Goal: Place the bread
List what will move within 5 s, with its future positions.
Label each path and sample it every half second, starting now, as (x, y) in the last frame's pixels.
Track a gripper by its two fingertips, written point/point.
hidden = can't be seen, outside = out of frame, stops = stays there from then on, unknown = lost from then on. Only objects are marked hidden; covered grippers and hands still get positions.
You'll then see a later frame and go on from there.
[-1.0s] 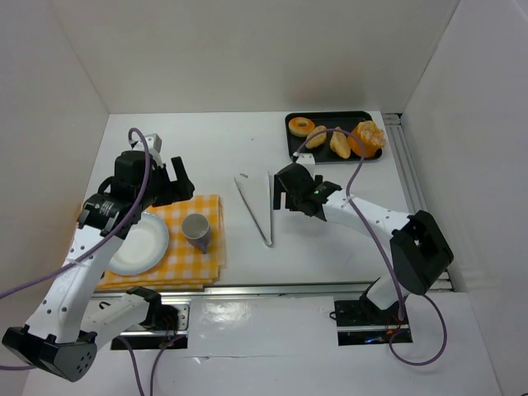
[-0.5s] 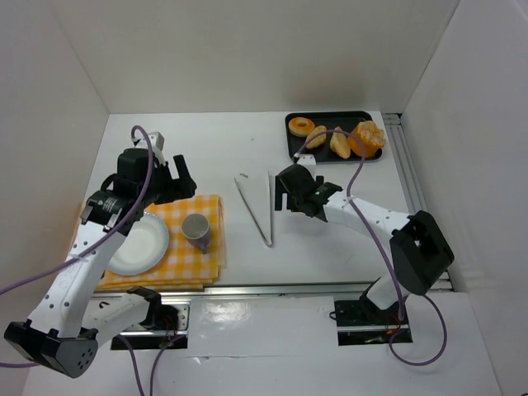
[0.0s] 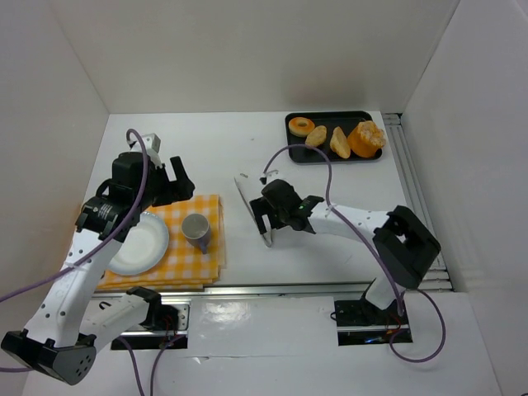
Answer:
metal tongs: (260, 206) (260, 206) (263, 208) (297, 151) (312, 141) (319, 149) (322, 153) (317, 159) (318, 155) (227, 180) (192, 208)
oval bread slice: (316, 137) (316, 137) (316, 137) hidden (316, 137) (316, 137) (316, 137) (316, 137) (312, 136) (194, 157) (162, 199)
robot's left gripper: (163, 190)/(192, 185) (164, 190)/(192, 185) (163, 190)/(192, 185) (162, 190)/(191, 185) (163, 190)/(192, 185) (161, 190)/(190, 186) (161, 190)/(190, 185) (159, 191)/(188, 186) (154, 191)/(184, 186) (133, 182)/(165, 174) (114, 180)/(146, 168)
robot's right gripper: (261, 225)/(285, 215) (250, 222)/(274, 213) (260, 212)/(263, 211) (289, 152)/(292, 152) (309, 143)/(318, 146) (314, 149)/(323, 154) (316, 152)/(327, 159) (312, 158)/(323, 166) (318, 155)/(323, 158) (228, 182)/(234, 181) (171, 226)/(176, 223)

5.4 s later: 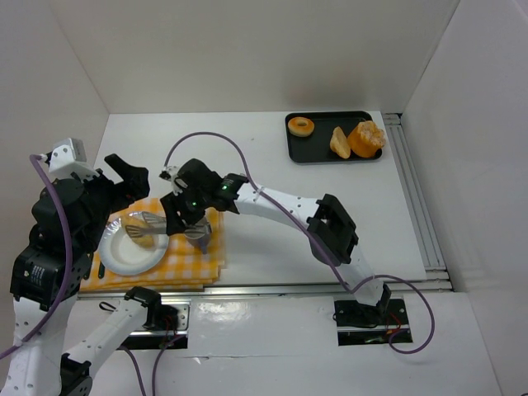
metal tongs: (167, 229) (199, 191) (276, 162) (314, 144) (310, 141) (320, 134) (266, 151) (195, 203) (170, 238) (171, 220) (242, 188)
orange bagel: (301, 126) (301, 126) (301, 126) (301, 126) (300, 123) (310, 110) (239, 124) (150, 190) (126, 243) (132, 248) (133, 248)
robot's left gripper: (113, 180)/(145, 168) (112, 179)/(144, 167) (113, 178)/(145, 166) (114, 178)/(146, 166) (114, 178)/(146, 166) (115, 177)/(148, 166) (114, 177)/(147, 166) (101, 177)/(134, 164) stops
robot's right gripper: (168, 234)/(179, 225) (193, 200)/(207, 193) (306, 139)/(321, 145) (309, 145)/(320, 156) (306, 141)/(313, 148) (317, 139)/(318, 140) (285, 137)/(286, 138) (185, 208)/(186, 208) (174, 245)/(177, 243) (172, 232)/(180, 228) (238, 180)/(250, 178)

